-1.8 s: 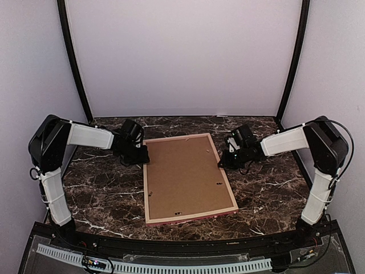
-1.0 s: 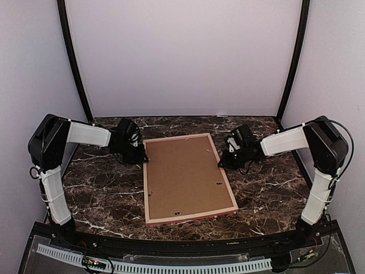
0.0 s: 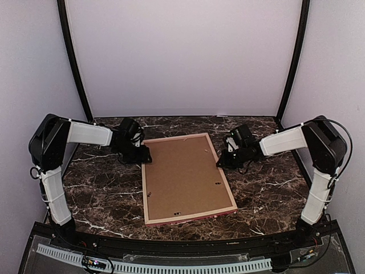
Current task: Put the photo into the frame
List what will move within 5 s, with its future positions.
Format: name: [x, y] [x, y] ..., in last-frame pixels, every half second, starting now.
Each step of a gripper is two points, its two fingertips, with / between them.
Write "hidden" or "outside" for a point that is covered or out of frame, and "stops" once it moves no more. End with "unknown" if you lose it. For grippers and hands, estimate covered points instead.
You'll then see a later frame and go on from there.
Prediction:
wooden picture frame: [184, 178] [184, 177] [185, 177] [186, 176] [186, 176] [186, 176] [186, 176] [184, 178] [182, 179] [182, 181] [178, 187]
robot's left gripper: [140, 162]/[150, 161] [140, 172]/[153, 172] [141, 187]/[155, 188] [142, 189]/[152, 191] [143, 189]/[152, 190] [145, 191]/[152, 192] [145, 190]/[151, 191] [140, 187]/[153, 189] [140, 174]/[151, 175] [142, 172]/[147, 172] [140, 173]/[143, 174]
robot's right gripper: [217, 165]/[220, 166] [218, 164]/[220, 165] [221, 164]/[223, 165] [221, 165]/[224, 165] [221, 165]/[224, 165] [221, 165]/[223, 165] [221, 165]/[223, 165] [221, 165]/[223, 166] [217, 168]/[220, 169] [217, 172]/[222, 173] [213, 167]/[226, 169]

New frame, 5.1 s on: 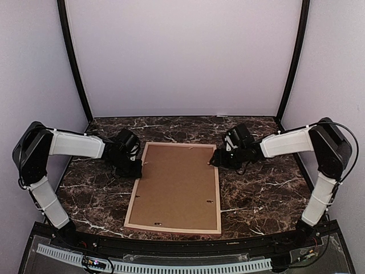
robot's right gripper: [211, 162]/[224, 164] [209, 165]/[220, 166] [211, 165]/[222, 165] [213, 164]/[220, 164] [214, 165]/[219, 165] [212, 165]/[219, 165] [211, 165]/[219, 165] [213, 165]/[218, 165] [214, 166]/[219, 165] [215, 167]/[223, 168] [216, 173]/[222, 173]

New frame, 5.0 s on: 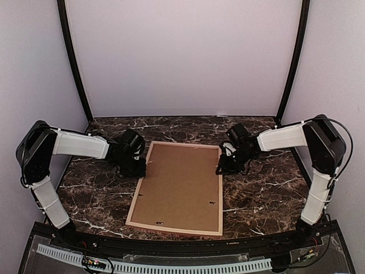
wooden picture frame: [180, 189] [179, 184] [177, 180] stops
robot's right gripper: [217, 173]/[222, 173] [206, 158]/[214, 158] [211, 171]/[224, 170] [207, 187]/[220, 184] [209, 188]/[220, 185] [208, 187]/[220, 184] [211, 183]/[223, 182] [210, 185]/[222, 182] [209, 188]/[220, 183] [210, 189]/[221, 184] [213, 189]/[221, 185]

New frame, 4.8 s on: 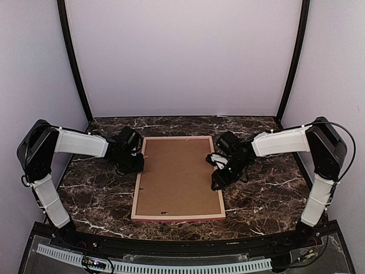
wooden picture frame: [178, 179] [178, 179] [178, 179] [178, 179] [178, 179] [181, 182] [183, 184] [185, 186] [185, 186] [186, 184] [187, 175]
robot's left gripper: [139, 170]/[142, 169] [139, 170]/[142, 169] [139, 170]/[142, 169] [139, 170]/[142, 169] [140, 170]/[143, 169] [140, 170]/[150, 169] [146, 151]/[158, 151] [150, 146]/[162, 150] [152, 146]/[161, 150] [155, 147]/[159, 149] [143, 153]/[146, 153]
robot's right gripper: [213, 189]/[221, 185] [215, 188]/[221, 185] [215, 188]/[222, 185] [216, 180]/[225, 179] [216, 178]/[222, 177] [218, 171]/[221, 170] [220, 171]/[223, 170] [218, 173]/[224, 169] [219, 175]/[226, 171] [221, 171]/[229, 167] [230, 156]/[241, 156]

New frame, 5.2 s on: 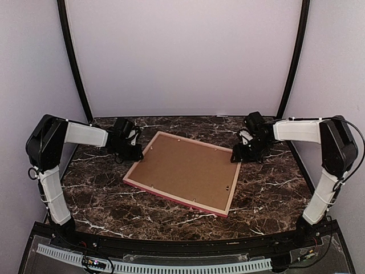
wooden picture frame: [187, 172] [194, 178] stops
robot's left gripper: [138, 159]/[141, 159] [138, 179]/[145, 179] [132, 174]/[146, 174] [137, 166]/[150, 165] [142, 166]/[150, 165] [143, 167]/[149, 166] [142, 169]/[149, 169] stops
robot's right gripper: [232, 161]/[244, 161] [234, 168]/[245, 169] [240, 167]/[243, 167] stops

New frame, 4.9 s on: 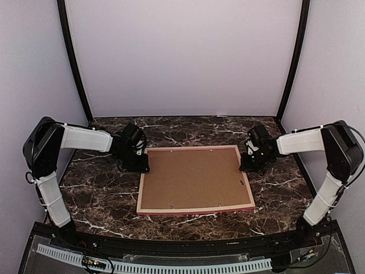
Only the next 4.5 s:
wooden picture frame: [194, 180] [192, 180] [192, 180] [192, 180] [192, 181] [191, 181] [191, 181] [191, 181] [191, 181] [187, 174]
robot's left gripper: [142, 170]/[149, 171] [139, 173]/[150, 173] [139, 176]/[145, 176] [139, 176]/[143, 176] [139, 176]/[143, 176] [139, 176]/[143, 176] [139, 176]/[143, 175] [138, 175]/[143, 175] [137, 175]/[144, 175] [133, 166]/[147, 166]
robot's right gripper: [240, 169]/[244, 169] [238, 168]/[242, 169] [236, 169]/[244, 170] [235, 171]/[245, 173] [236, 185]/[247, 185] [240, 184]/[246, 185] [239, 183]/[246, 184] [239, 184]/[249, 185] [242, 190]/[250, 191] [240, 183]/[243, 184]

